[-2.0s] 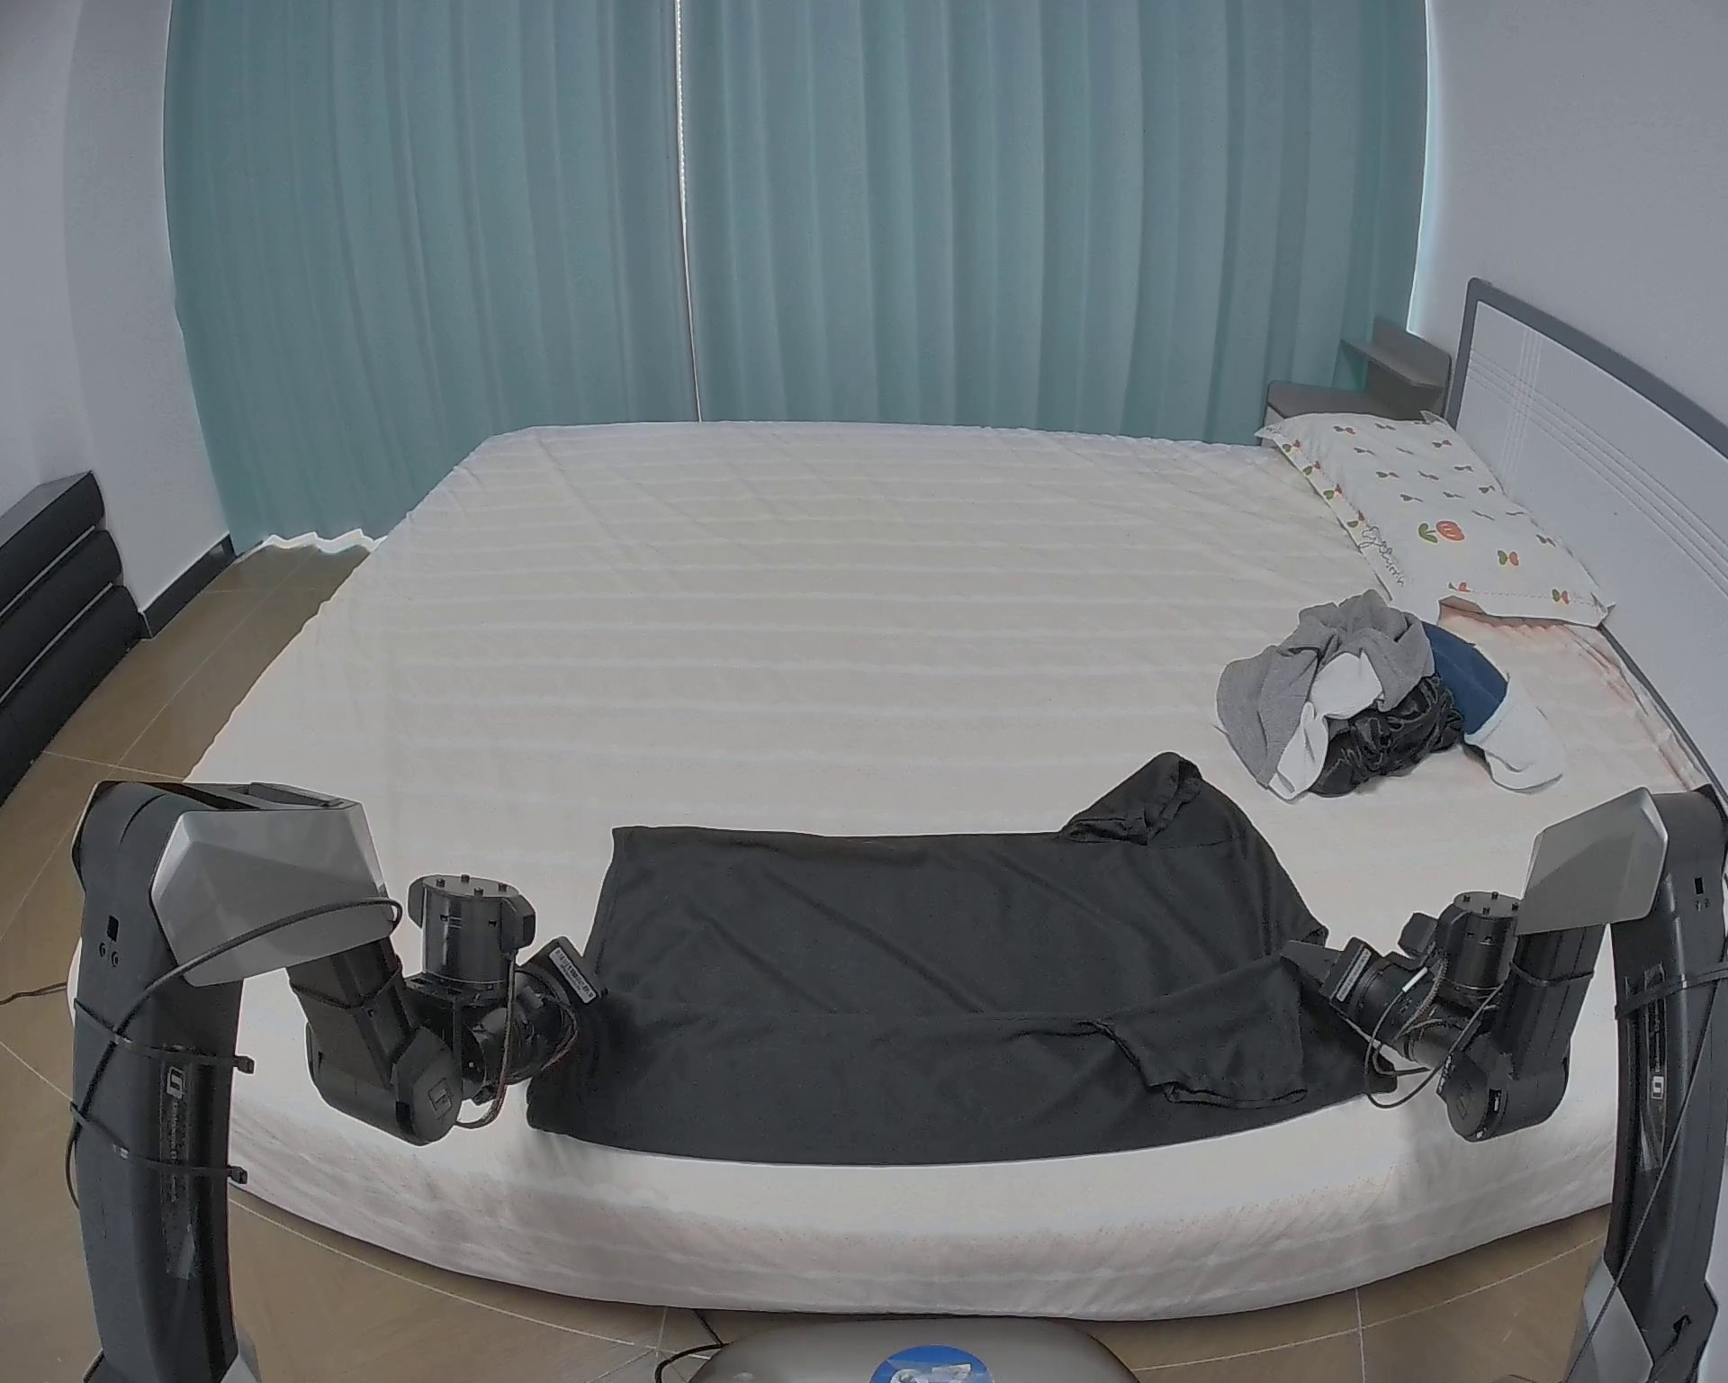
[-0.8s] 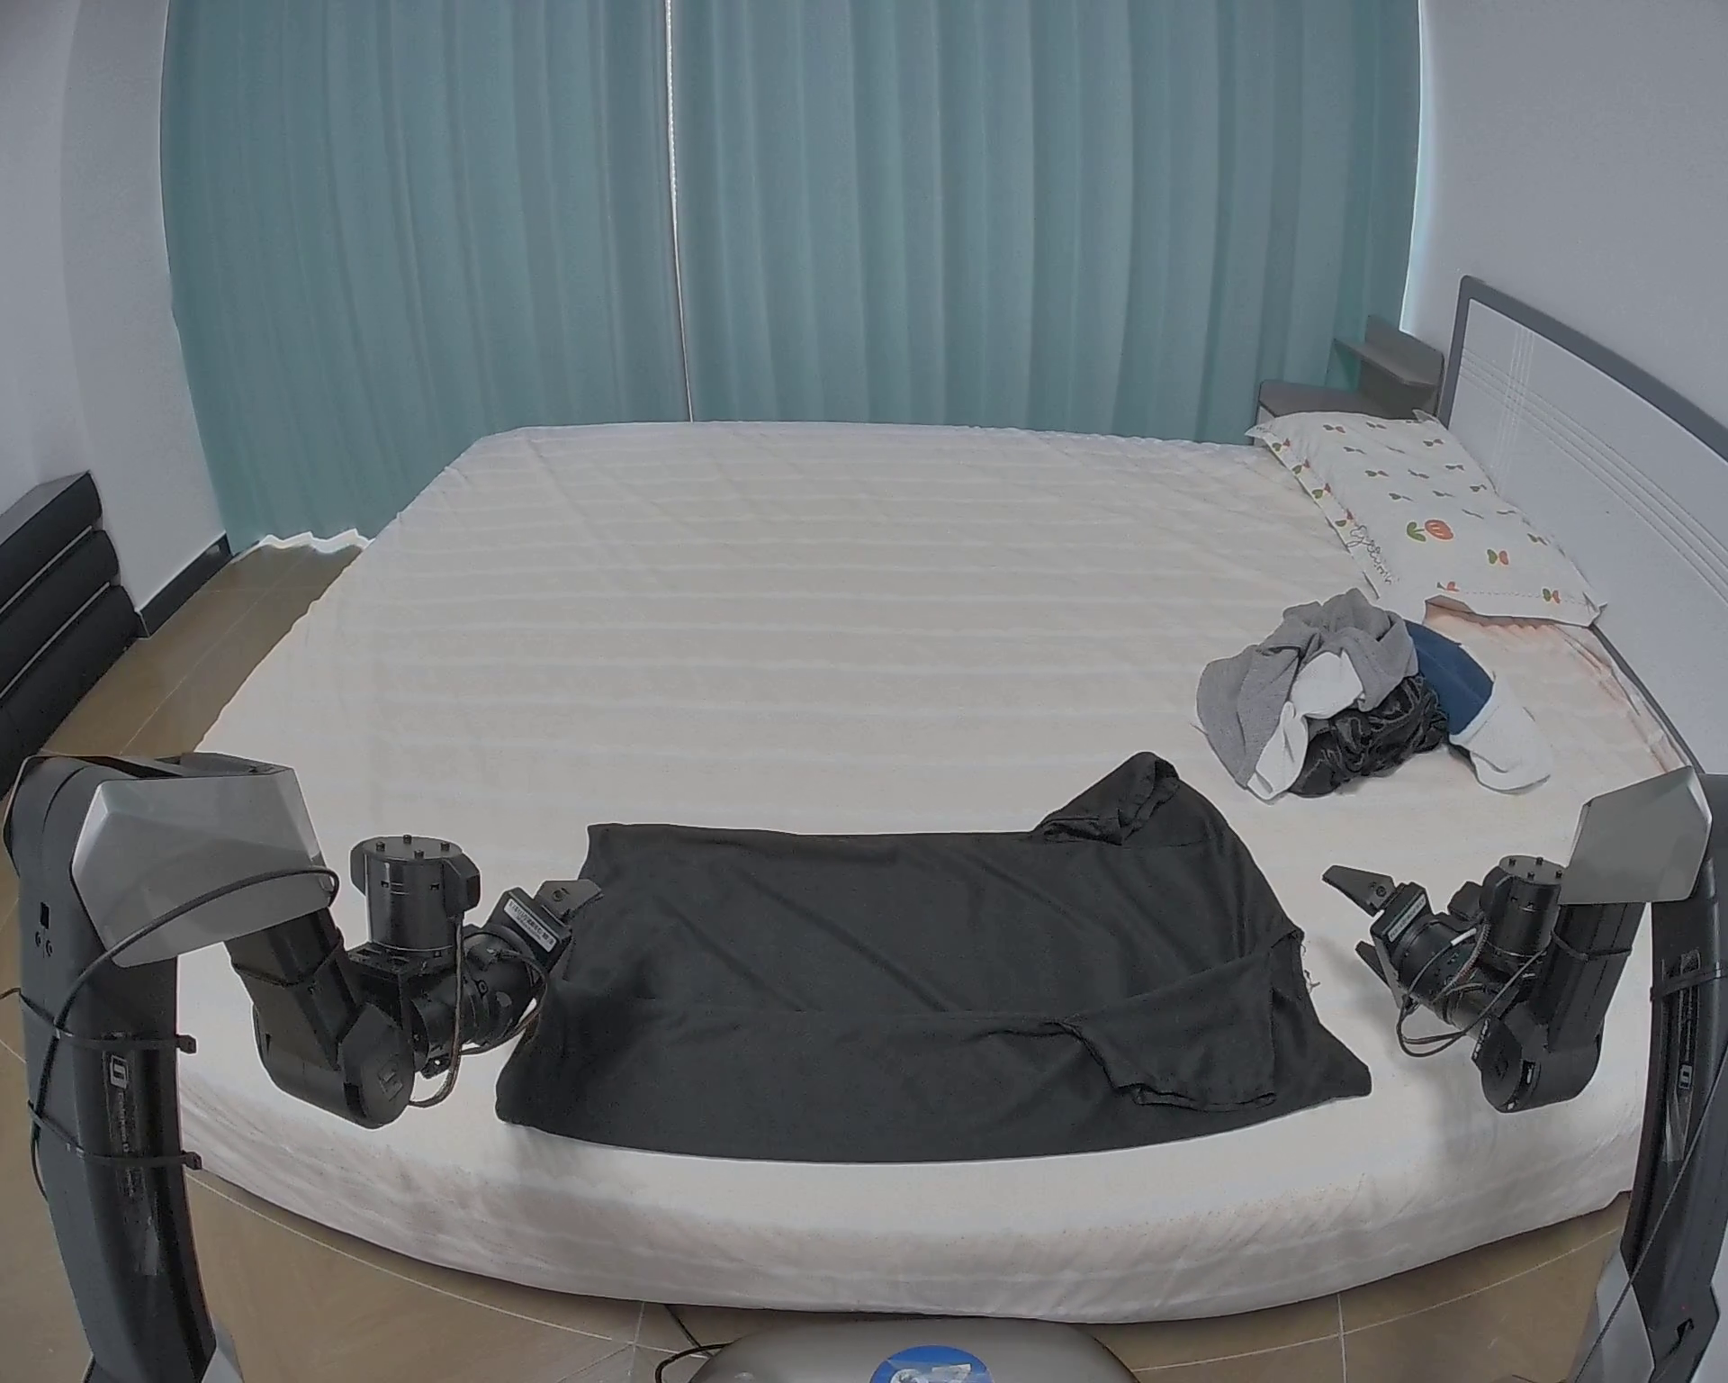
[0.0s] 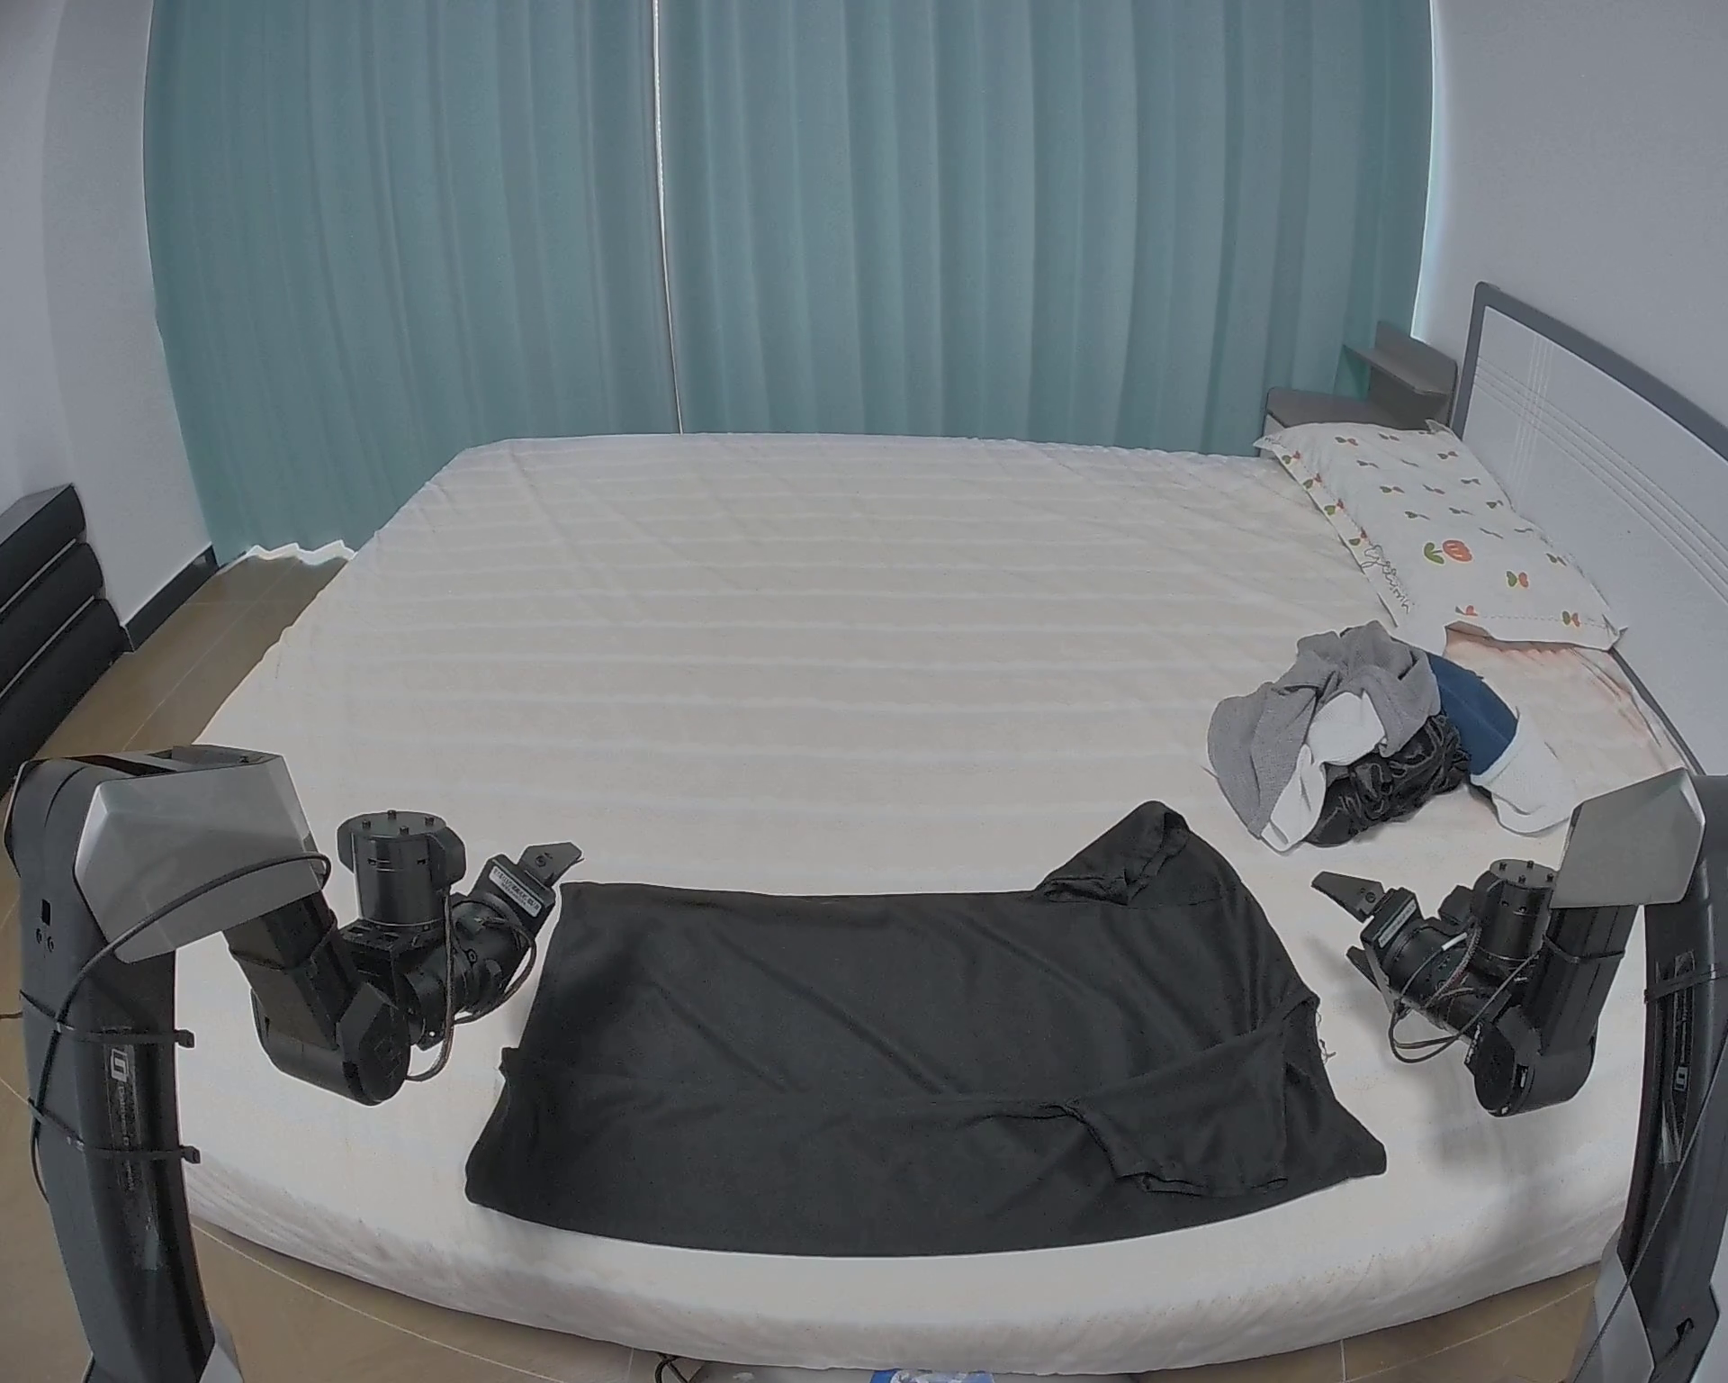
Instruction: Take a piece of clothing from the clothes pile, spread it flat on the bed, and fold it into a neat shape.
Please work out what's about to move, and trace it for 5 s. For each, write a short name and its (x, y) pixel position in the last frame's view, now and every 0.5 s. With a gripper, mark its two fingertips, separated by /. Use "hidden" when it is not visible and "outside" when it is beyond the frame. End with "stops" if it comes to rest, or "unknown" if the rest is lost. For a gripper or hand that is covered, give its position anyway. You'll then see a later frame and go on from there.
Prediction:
robot's left gripper: (522, 942)/(576, 853) (516, 881)/(580, 803) (548, 871)/(621, 805) (557, 898)/(630, 836) (583, 867)/(588, 862) (575, 871)/(580, 866) (575, 875)/(579, 870) (574, 876)/(579, 872) (571, 871)/(576, 866) (544, 845)/(549, 840) (541, 842)/(546, 837)
robot's right gripper: (1325, 873)/(1356, 944) (1323, 877)/(1355, 948) (1314, 881)/(1347, 951) (1305, 889)/(1341, 956) (1299, 898)/(1339, 959) (1261, 866)/(1319, 914) (1206, 814)/(1273, 859) (1203, 844)/(1240, 868) (1238, 839)/(1242, 842) (1264, 799)/(1268, 802) (1272, 801)/(1276, 805)

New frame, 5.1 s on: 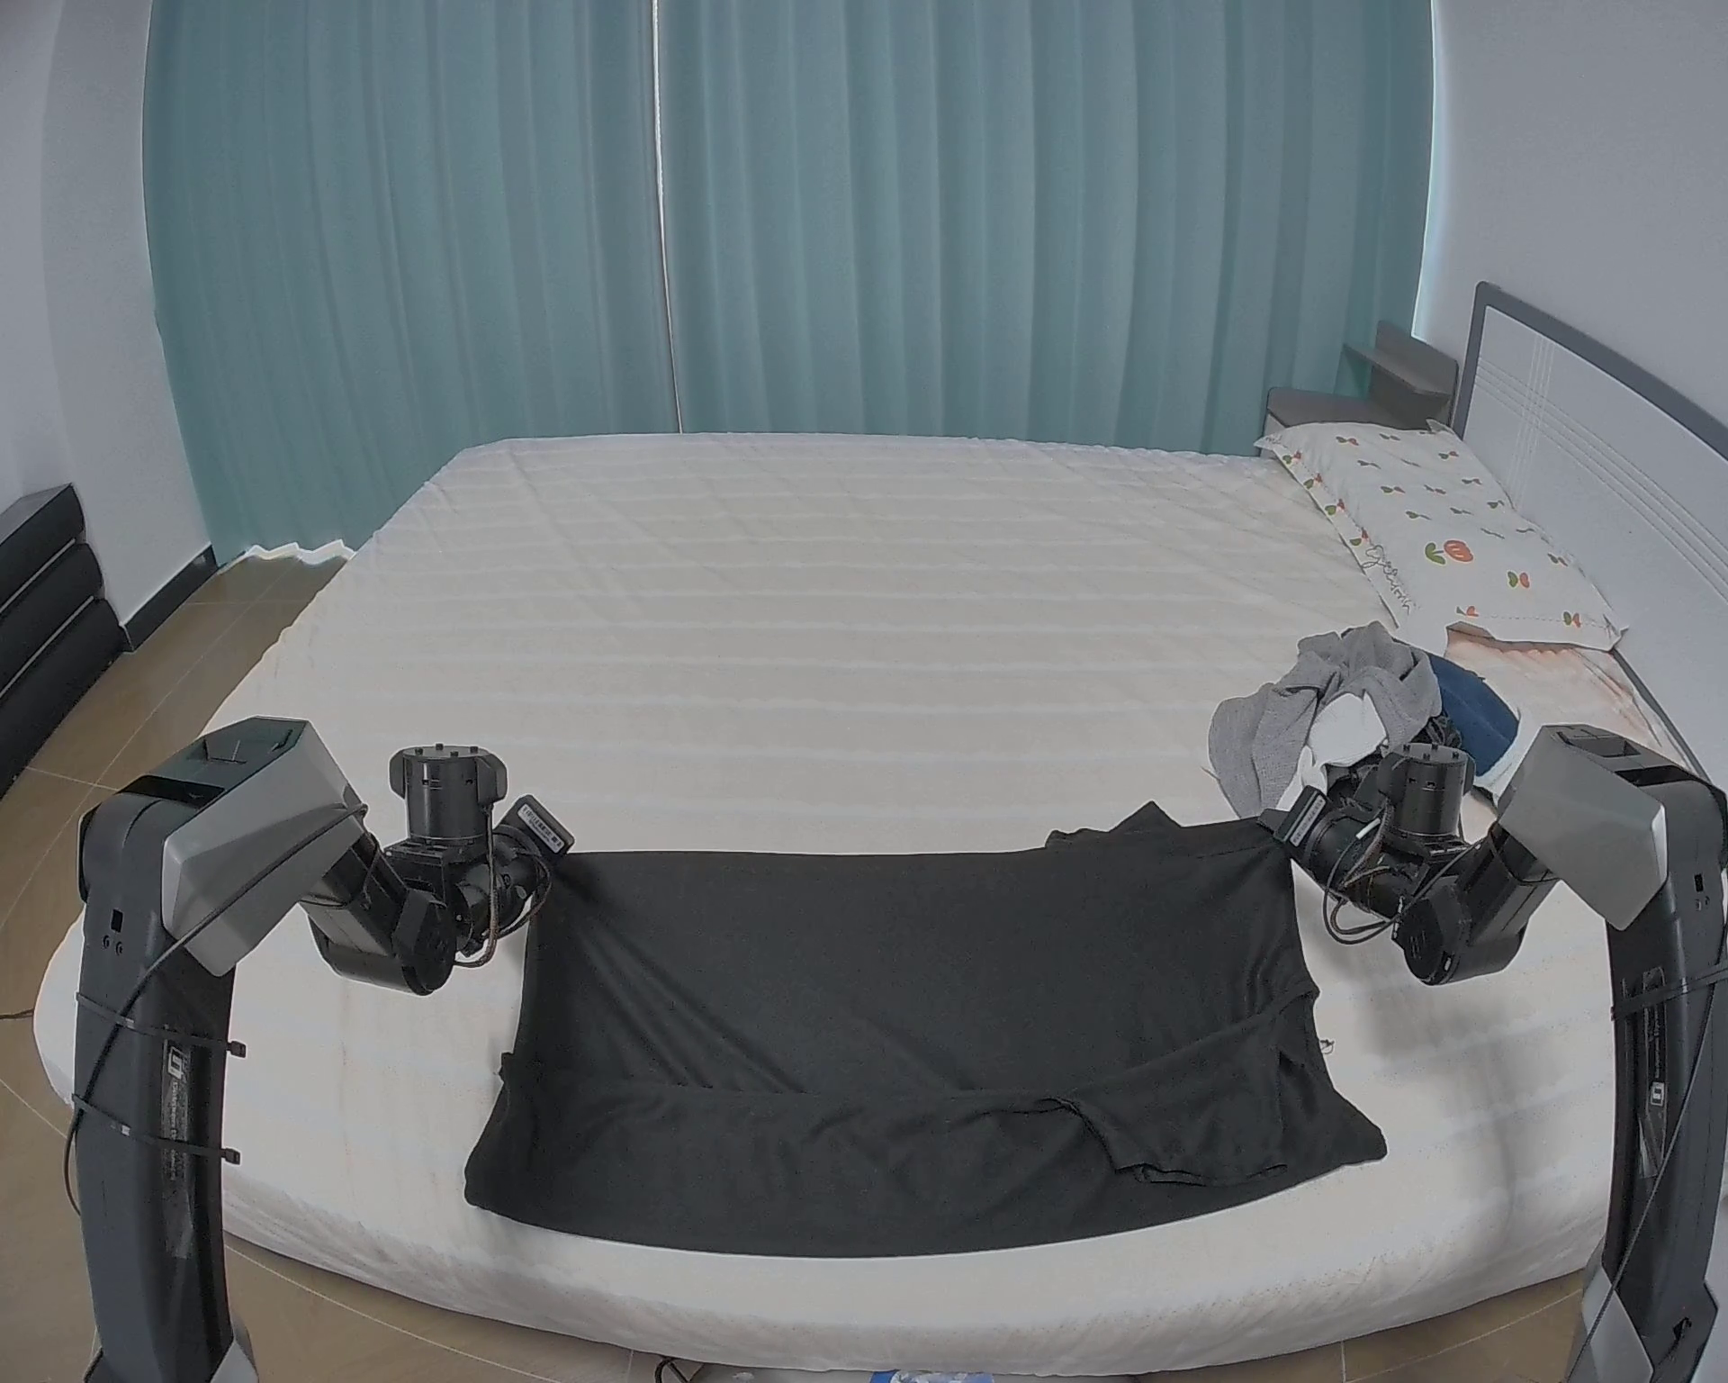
black T-shirt: (926, 1040) (927, 1058) (929, 1092) (932, 1108) stops
robot's left gripper: (541, 844)/(546, 839) (531, 870)/(536, 865) (536, 963)/(542, 961) (534, 1026)/(541, 1025) (511, 1047)/(569, 1046) (484, 1026)/(580, 1010) (501, 989)/(590, 945) (550, 927)/(633, 863) (562, 1053)/(672, 1033) (531, 1082)/(648, 1084) (515, 1081)/(632, 1090)
robot's right gripper: (1274, 809)/(1277, 812) (1288, 846)/(1291, 849) (1304, 939)/(1307, 941) (1309, 1005)/(1312, 1006) (1293, 1012)/(1328, 1027) (1295, 966)/(1346, 1006) (1289, 956)/(1338, 1004) (1287, 958)/(1336, 1005) (1286, 959)/(1335, 1006) (1294, 943)/(1343, 989) (1238, 953)/(1296, 995)

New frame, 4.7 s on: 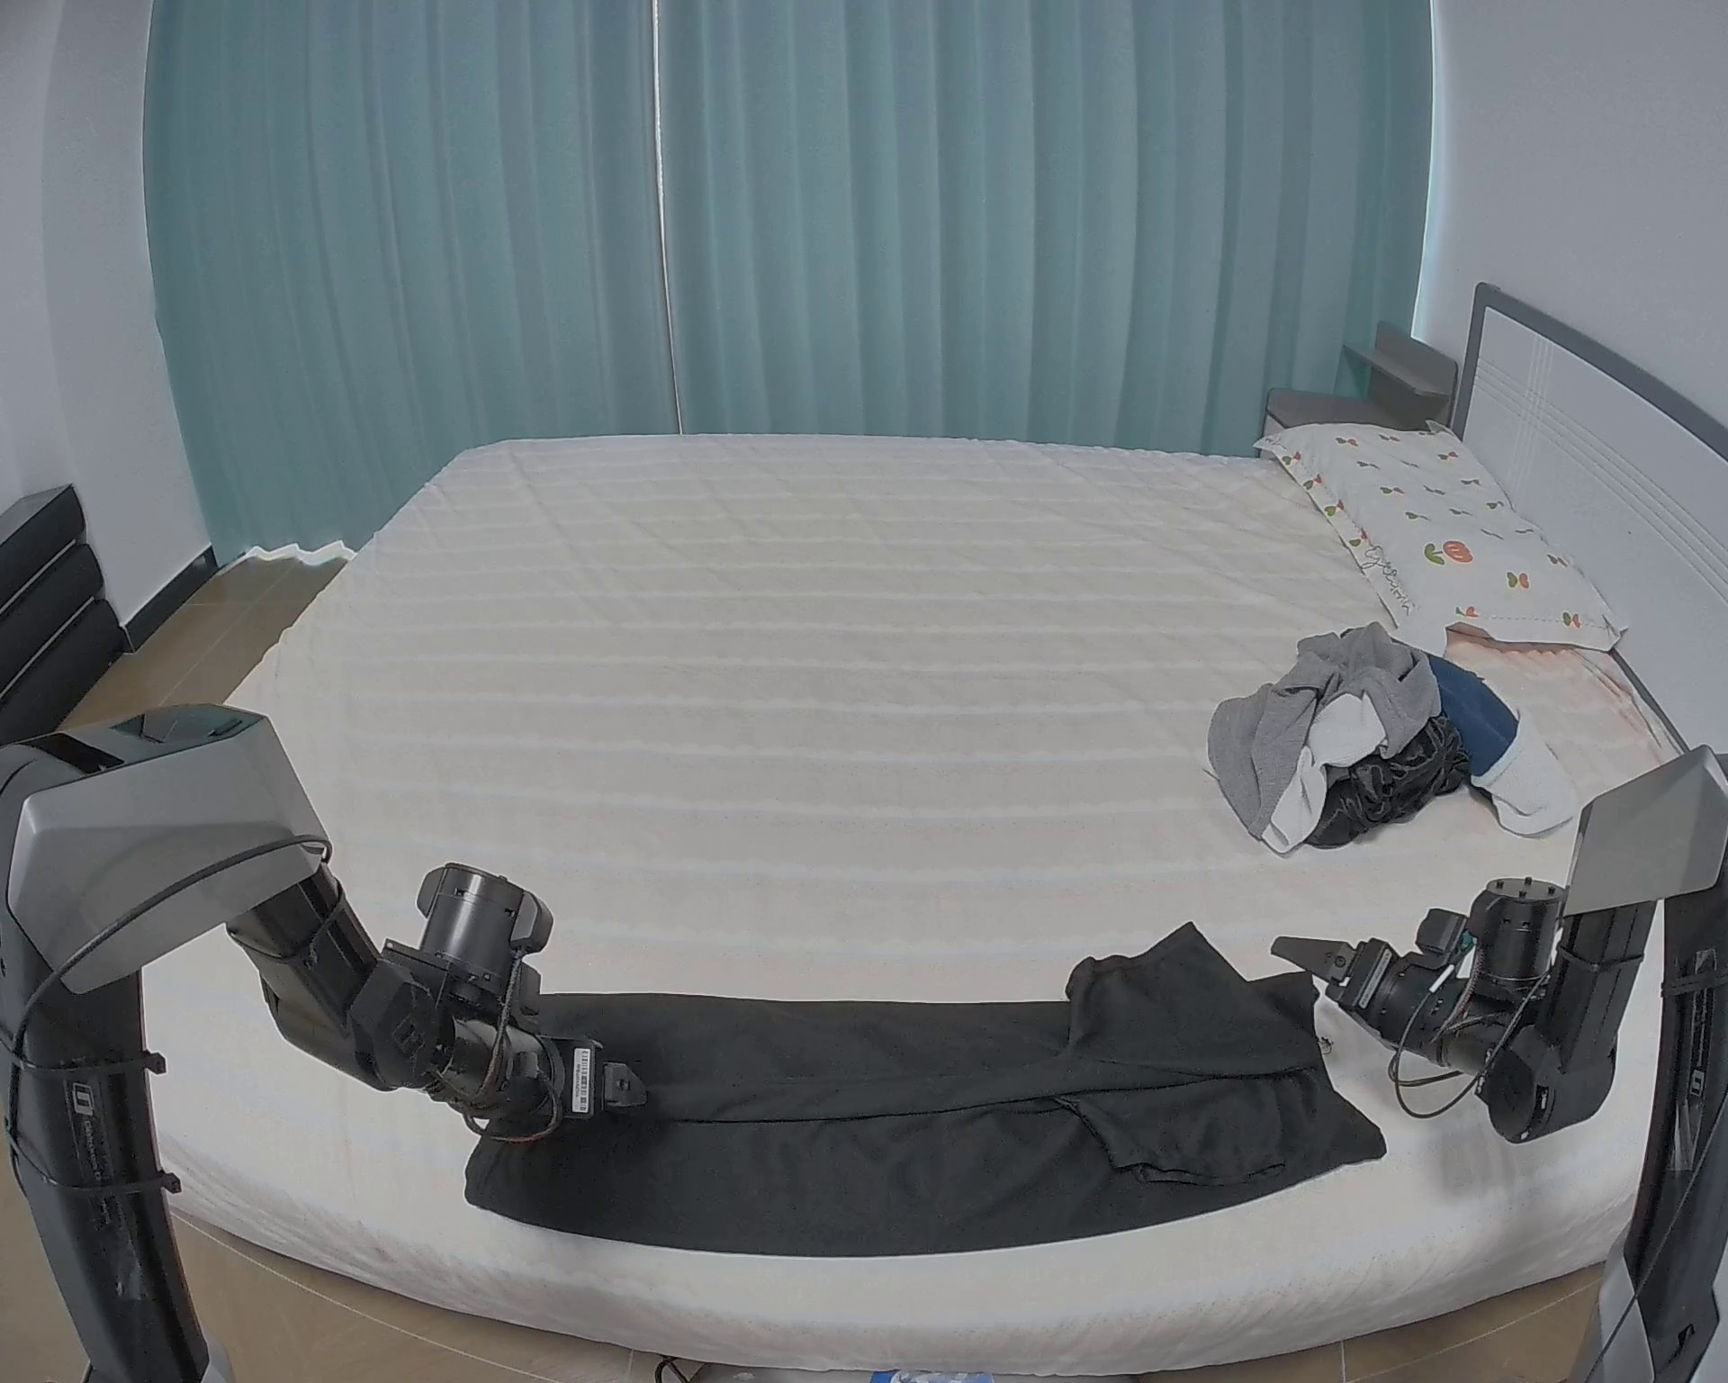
robot's left gripper: (518, 1082)/(636, 1091) (515, 1081)/(632, 1090) (518, 1083)/(635, 1092) (520, 1088)/(636, 1097) (520, 1094)/(636, 1103) (520, 1097)/(635, 1106) (506, 1072)/(621, 1076) (492, 1013)/(597, 992) (527, 1012)/(580, 996) (545, 991)/(551, 988) (544, 992)/(549, 989)
robot's right gripper: (1280, 937)/(1332, 982) (1233, 965)/(1291, 1005) (1230, 959)/(1292, 992) (1240, 1005)/(1272, 1015) (1289, 1018)/(1292, 1019) (1300, 1049)/(1303, 1050) (1278, 1015)/(1329, 1038) (1289, 964)/(1337, 1001) (1281, 964)/(1332, 1002) (1267, 963)/(1322, 1001) (1293, 977)/(1296, 979)

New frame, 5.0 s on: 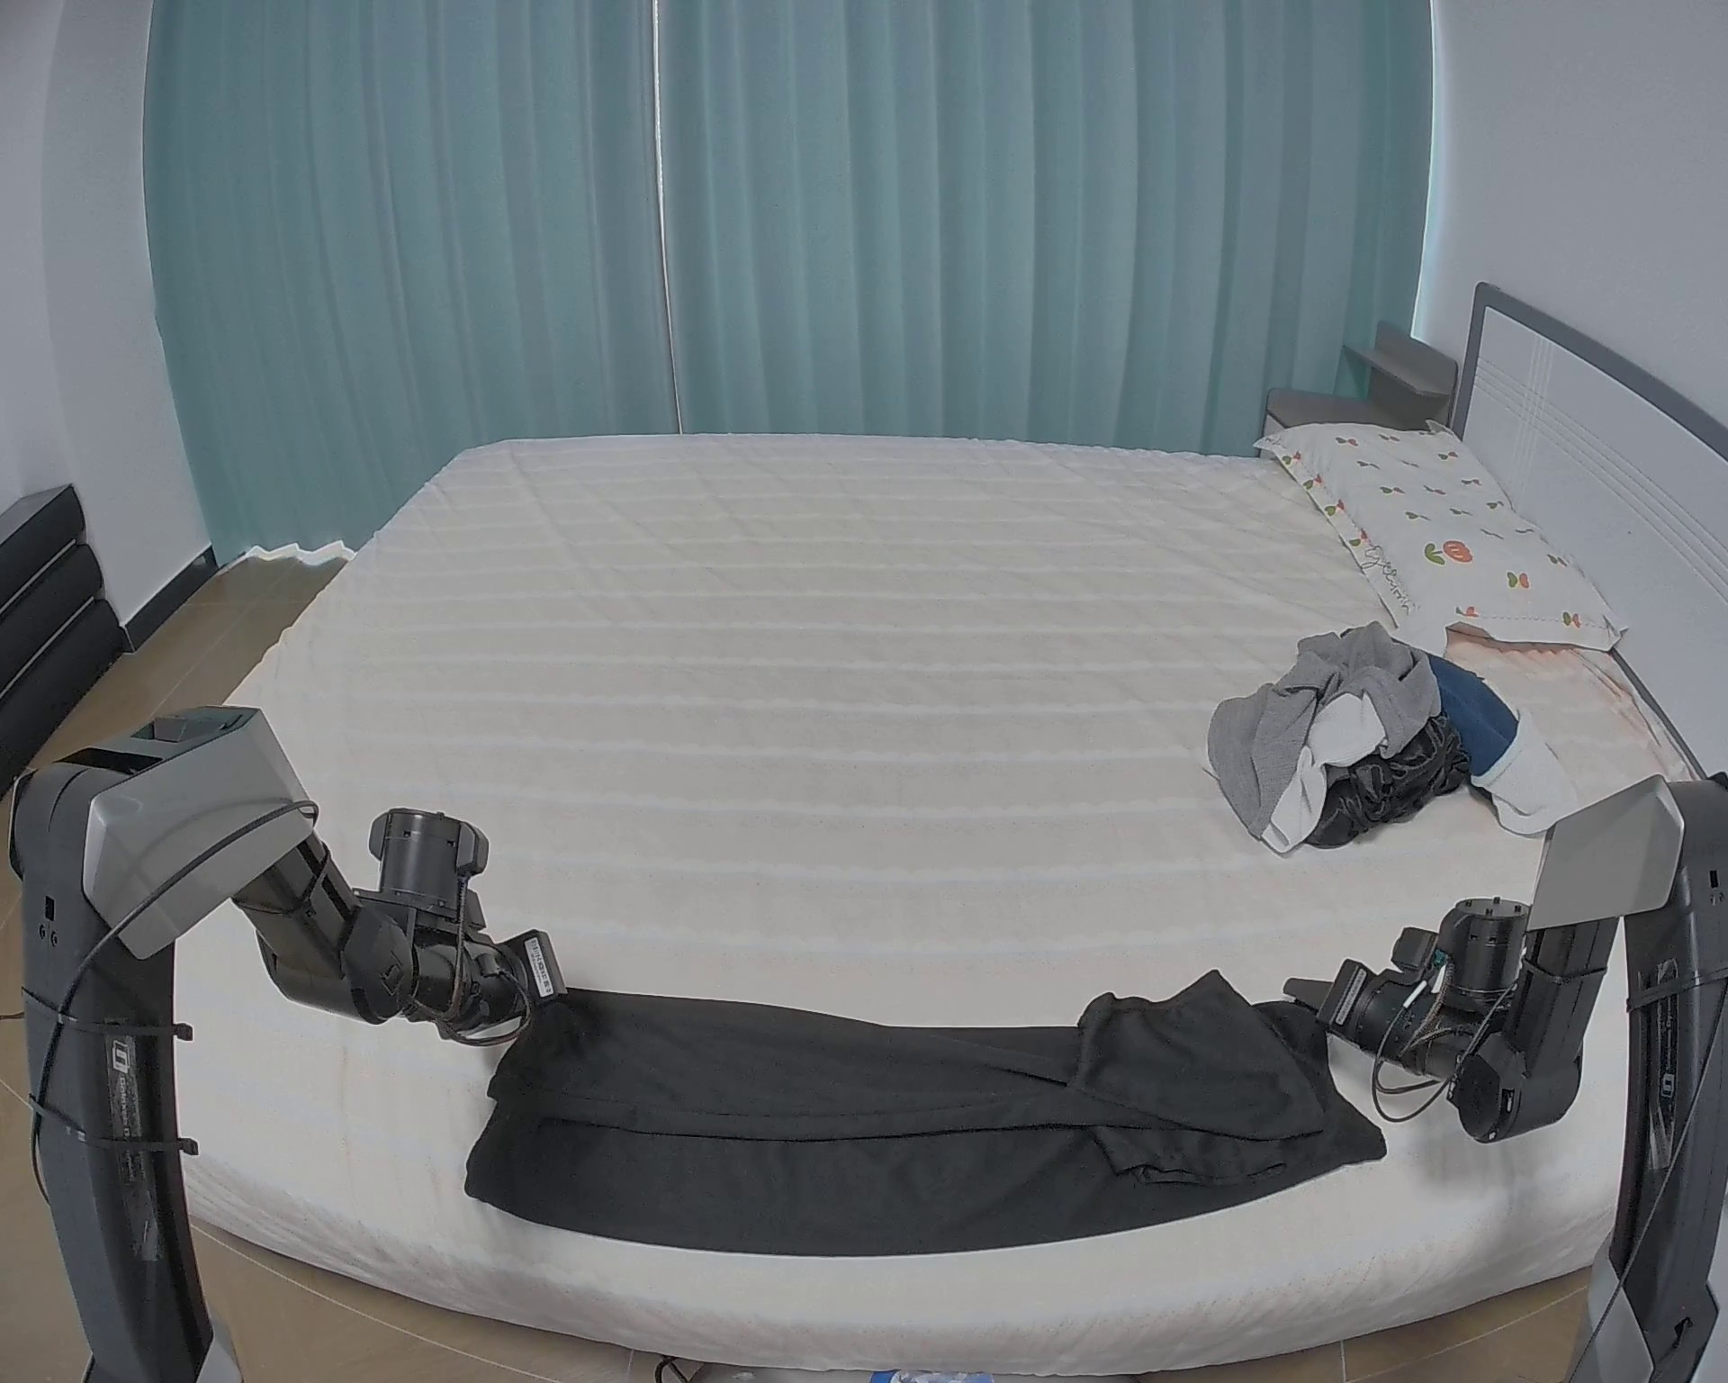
black T-shirt: (923, 1118) (921, 1109) (923, 1091) (921, 1078) (918, 1078) (923, 1059) (928, 1041) stops
robot's left gripper: (544, 992)/(549, 989) (533, 975)/(539, 972) (528, 961)/(534, 959) (534, 953)/(539, 950) (522, 970)/(566, 945) (487, 960)/(568, 898) (483, 1070)/(563, 1001) (488, 1106)/(581, 1053) (484, 1126)/(580, 1076) (518, 1098)/(533, 1090) (512, 1093)/(517, 1090)
robot's right gripper: (1293, 977)/(1296, 979) (1304, 928)/(1307, 931) (1316, 917)/(1320, 920) (1312, 918)/(1315, 921) (1287, 900)/(1332, 941) (1309, 887)/(1359, 941) (1304, 948)/(1347, 1021) (1301, 991)/(1347, 1065) (1302, 1002)/(1354, 1071) (1299, 1020)/(1358, 1084) (1278, 1017)/(1331, 1067)

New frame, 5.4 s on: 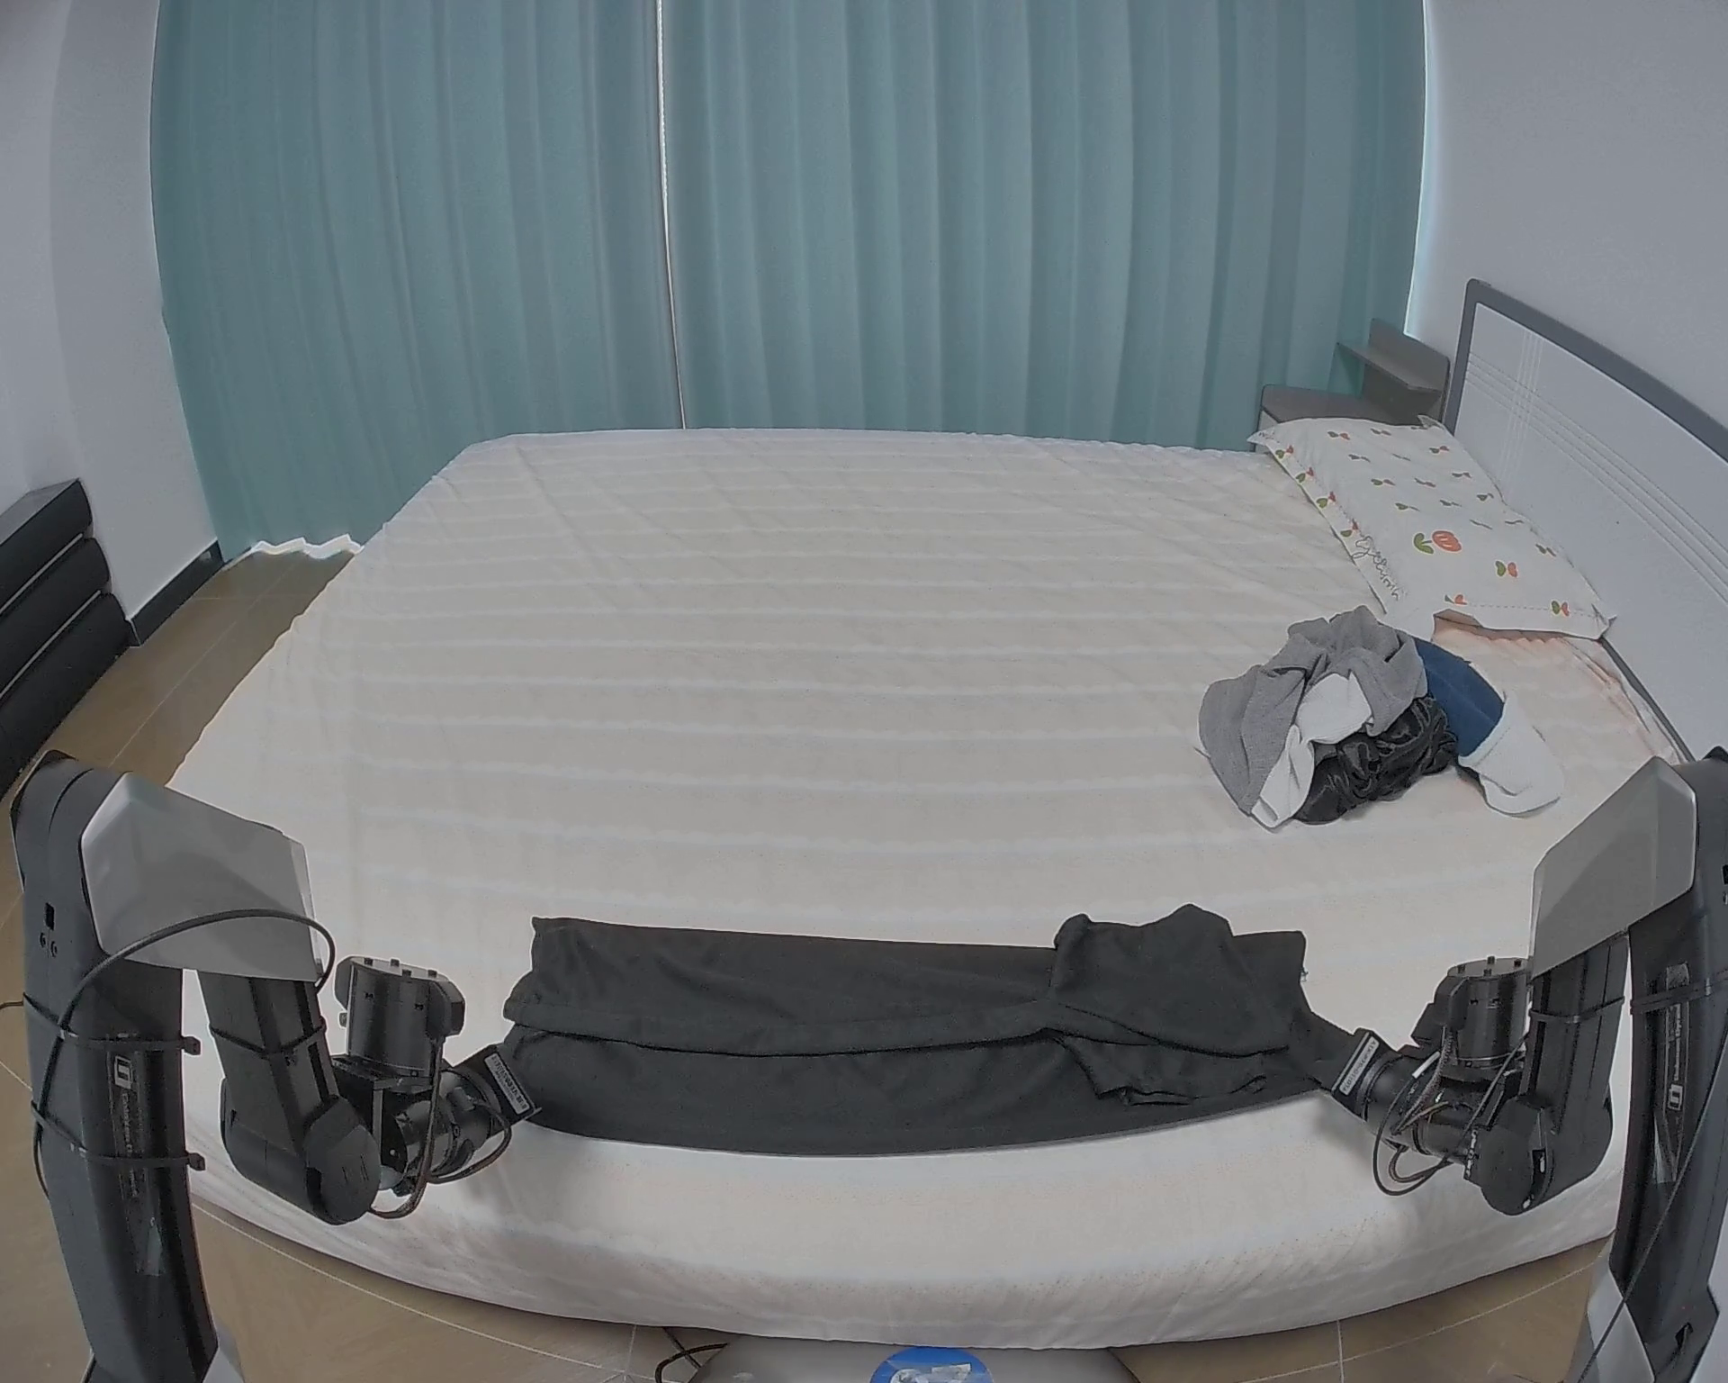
robot's left gripper: (504, 1090)/(509, 1087) (485, 1098)/(490, 1096) (455, 1145)/(552, 1103) (457, 1092)/(533, 1021) (484, 1075)/(548, 992) stops
robot's right gripper: (1320, 1062)/(1324, 1064) (1334, 1098)/(1338, 1100) (1309, 1067)/(1383, 1108) (1281, 1022)/(1344, 1081) (1208, 1064)/(1279, 1108) (1238, 1100)/(1250, 1106) (1269, 1117)/(1273, 1119) (1258, 1032)/(1324, 1076) (1242, 954)/(1304, 1003) (1245, 992)/(1256, 999) (1278, 1007)/(1282, 1009)

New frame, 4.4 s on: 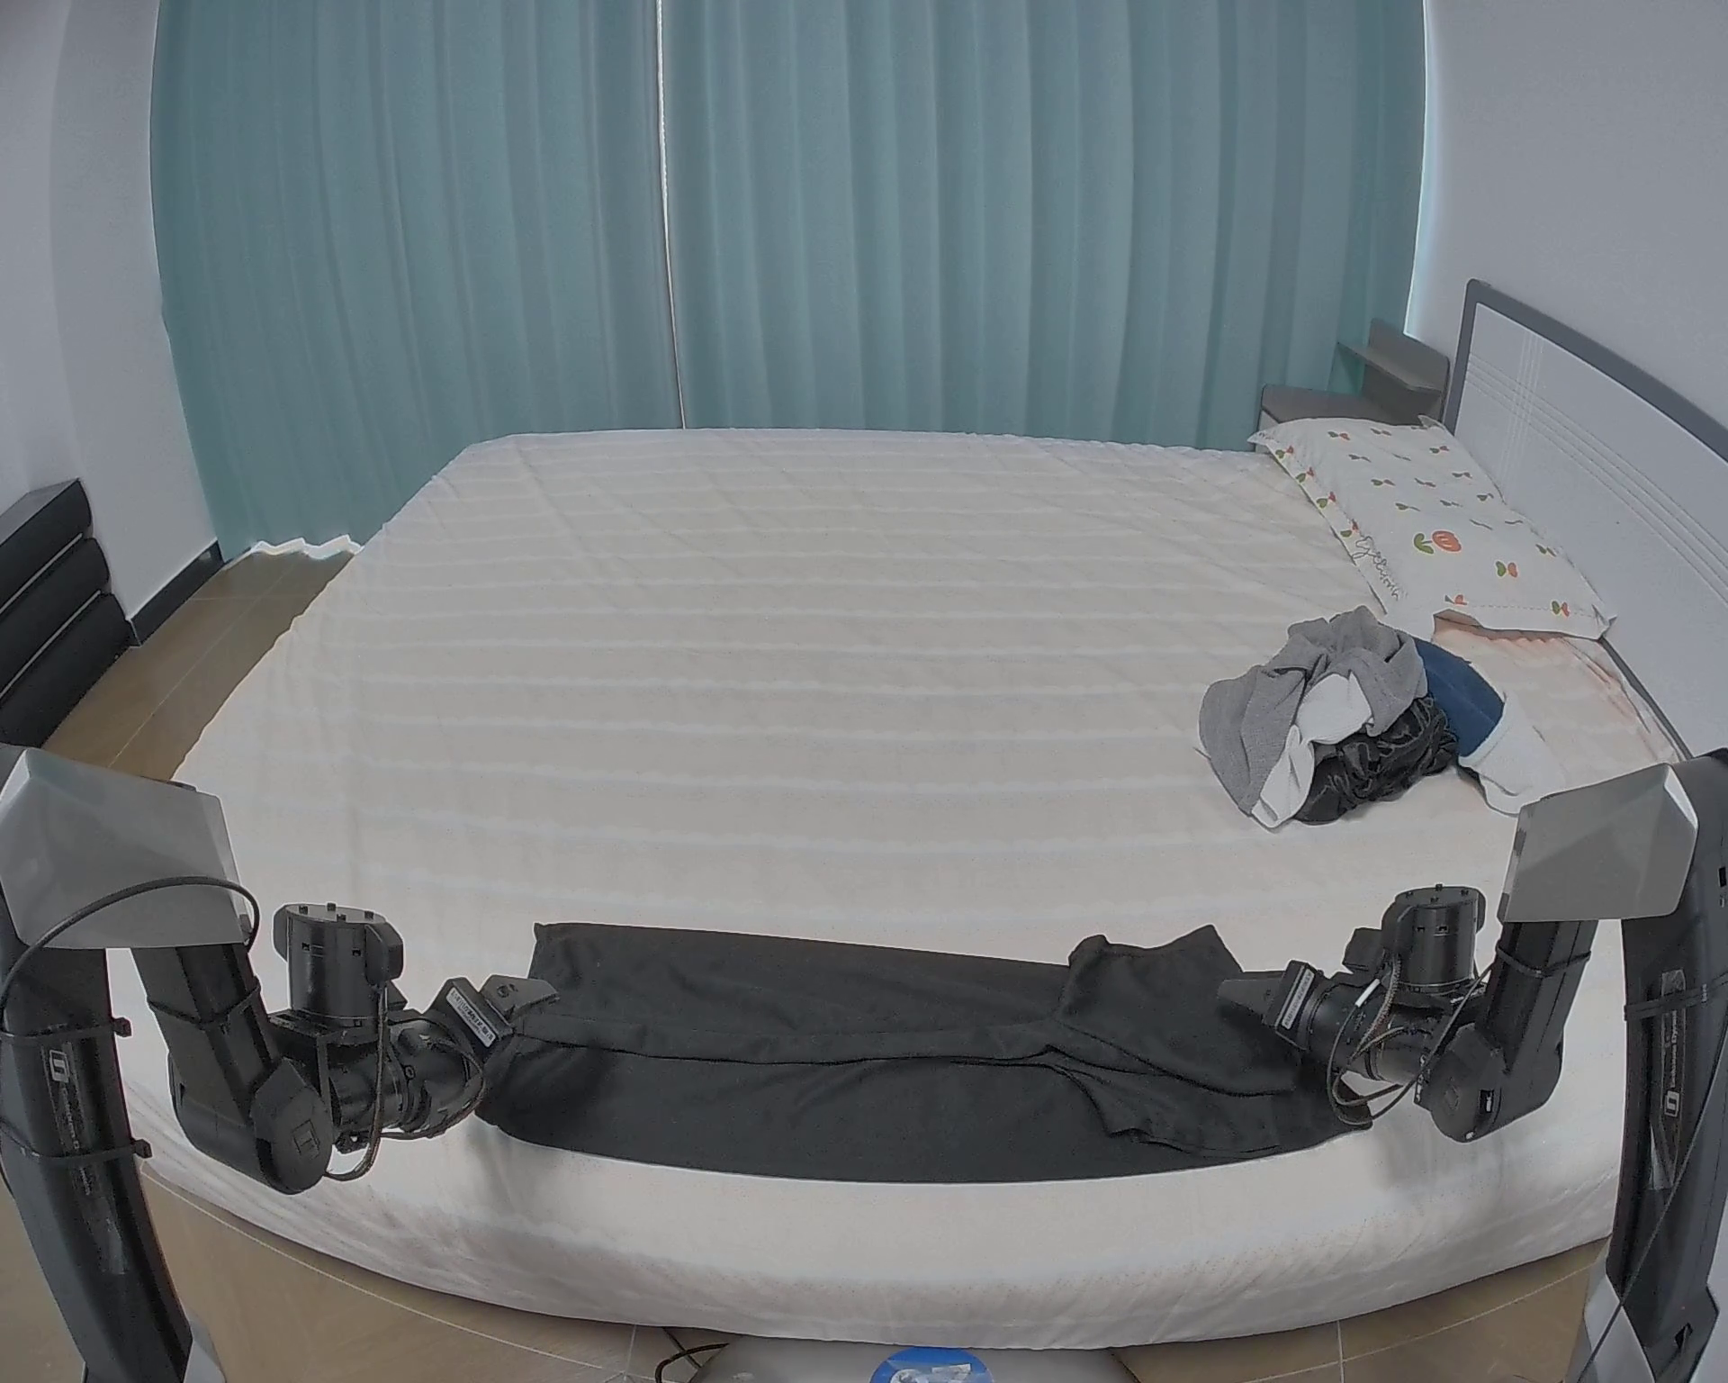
robot's left gripper: (488, 1076)/(550, 991) (488, 1076)/(551, 992) (488, 1076)/(551, 993) (488, 1077)/(552, 993) (489, 1077)/(552, 994) (489, 1079)/(553, 996) (489, 1079)/(553, 996) (489, 1079)/(553, 996) (489, 1078)/(553, 995) (493, 1043)/(555, 959) (501, 955)/(568, 876)
robot's right gripper: (1231, 979)/(1264, 1001) (1273, 1006)/(1277, 1008) (1286, 1040)/(1289, 1042) (1253, 1019)/(1323, 1061) (1228, 1053)/(1308, 1096) (1225, 1044)/(1306, 1090) (1256, 1052)/(1269, 1060) (1268, 930)/(1272, 933) (1298, 987)/(1302, 990) (1275, 1019)/(1312, 1037) (1284, 971)/(1347, 1015)

